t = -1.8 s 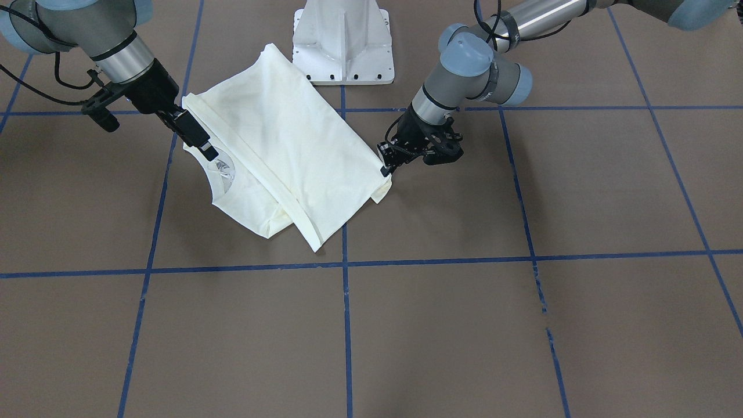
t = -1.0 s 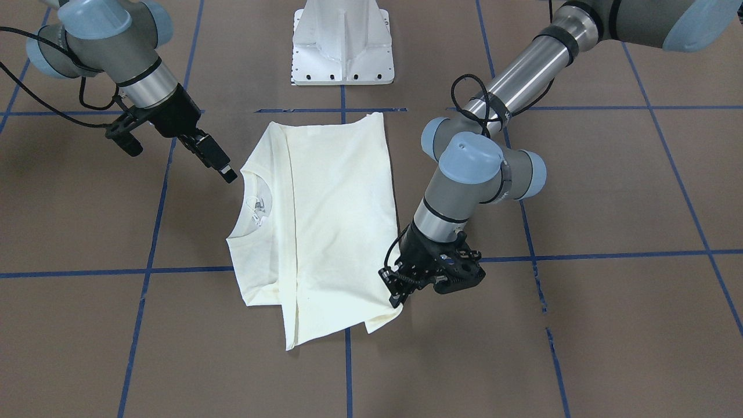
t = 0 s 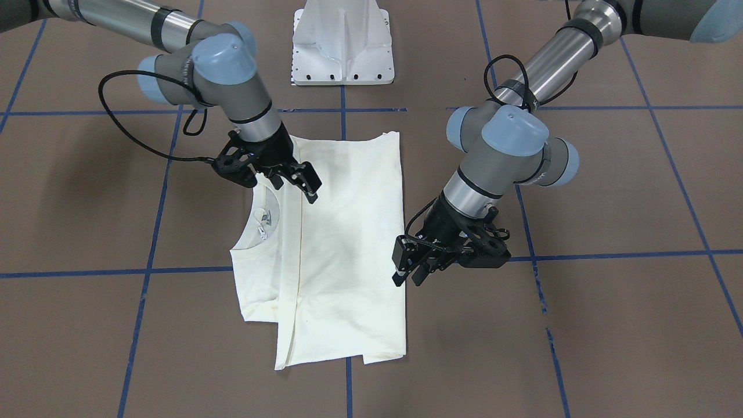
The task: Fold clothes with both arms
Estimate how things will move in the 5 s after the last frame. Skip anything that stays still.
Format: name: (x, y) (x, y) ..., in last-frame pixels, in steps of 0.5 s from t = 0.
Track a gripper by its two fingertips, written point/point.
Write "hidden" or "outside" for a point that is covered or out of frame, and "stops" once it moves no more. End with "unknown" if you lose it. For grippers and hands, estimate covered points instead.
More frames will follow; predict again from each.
robot's left gripper: (414, 284)/(395, 284) (417, 280)/(399, 280) (424, 278)/(407, 279) (426, 278)/(409, 278) (425, 277)/(407, 277) (425, 277)/(408, 277) (424, 276)/(406, 276) (426, 272)/(407, 272) (433, 267)/(415, 266) (435, 265)/(417, 264) (433, 260)/(415, 258)
robot's right gripper: (312, 201)/(281, 189) (323, 173)/(285, 171) (307, 148)/(270, 152) (293, 151)/(256, 155) (268, 161)/(229, 166) (231, 158)/(190, 161) (249, 164)/(206, 165) (273, 203)/(232, 200) (268, 246)/(226, 241) (237, 273)/(191, 268) (256, 228)/(215, 218)

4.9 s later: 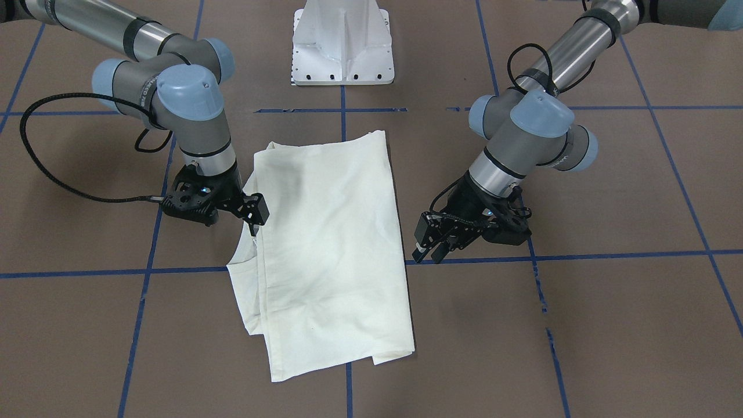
white T-shirt: (325, 253) (325, 253) (325, 253) (325, 253) (325, 253) (324, 252) (324, 251) (321, 244) (317, 236) (314, 229) (313, 229)
robot's left gripper: (433, 262)/(415, 260) (432, 256)/(414, 253) (430, 254)/(411, 252) (428, 253)/(410, 251) (427, 253)/(409, 250) (427, 252)/(409, 250) (425, 241)/(407, 238) (408, 164)/(393, 163) (396, 122)/(380, 123) (388, 113)/(372, 114) (388, 117)/(373, 118)
robot's right gripper: (253, 235)/(212, 226) (278, 195)/(250, 179) (289, 176)/(268, 158) (282, 167)/(262, 148) (273, 165)/(258, 151) (269, 159)/(268, 158) (270, 154)/(269, 153) (273, 130)/(272, 130) (272, 124)/(271, 123) stops

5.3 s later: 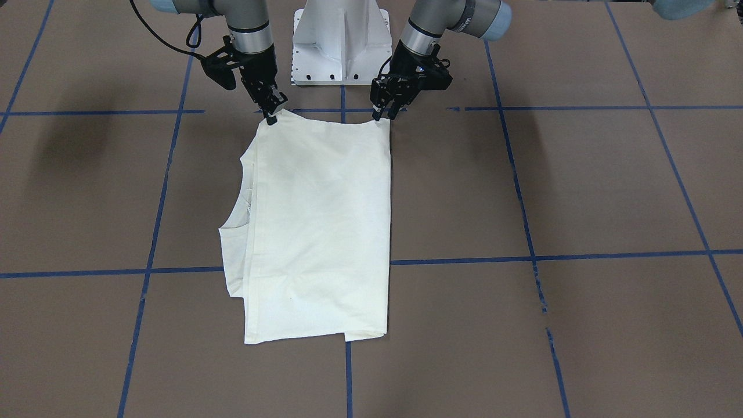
white T-shirt: (313, 229) (313, 229) (313, 228) (313, 223) (310, 202) (306, 188) (306, 200) (305, 213) (306, 228) (306, 239) (305, 249)
robot's left gripper: (389, 120)/(374, 121) (392, 125)/(378, 126) (384, 127)/(384, 127) (383, 118)/(382, 118) (375, 87)/(375, 87) (365, 86)/(364, 86) (362, 116)/(362, 116) (358, 154)/(357, 154) (365, 199)/(364, 199) (368, 232)/(367, 232) (375, 253)/(374, 254)
robot's right gripper: (272, 124)/(271, 124) (272, 125)/(271, 124) (272, 125)/(270, 124) (272, 123)/(271, 122) (269, 98)/(268, 98) (258, 91)/(257, 91) (253, 133)/(252, 133) (245, 166)/(243, 165) (245, 207)/(244, 206) (250, 248)/(249, 247) (254, 269)/(252, 268)

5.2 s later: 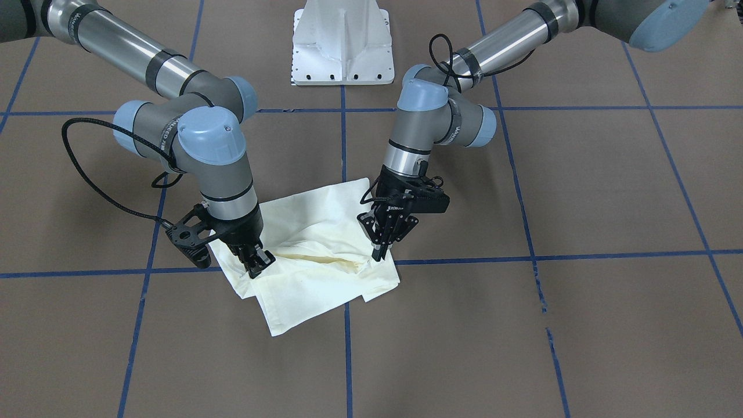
white T-shirt: (305, 253) (310, 261) (314, 268) stops
robot's left gripper: (377, 260)/(376, 260) (394, 279)/(392, 280) (417, 289)/(396, 292) (446, 300)/(425, 301) (588, 304)/(563, 298) outside outside outside stops
robot's right gripper: (255, 274)/(253, 273) (259, 298)/(247, 289) (247, 316)/(212, 294) (213, 317)/(175, 296) (33, 317)/outside outside outside outside outside outside outside

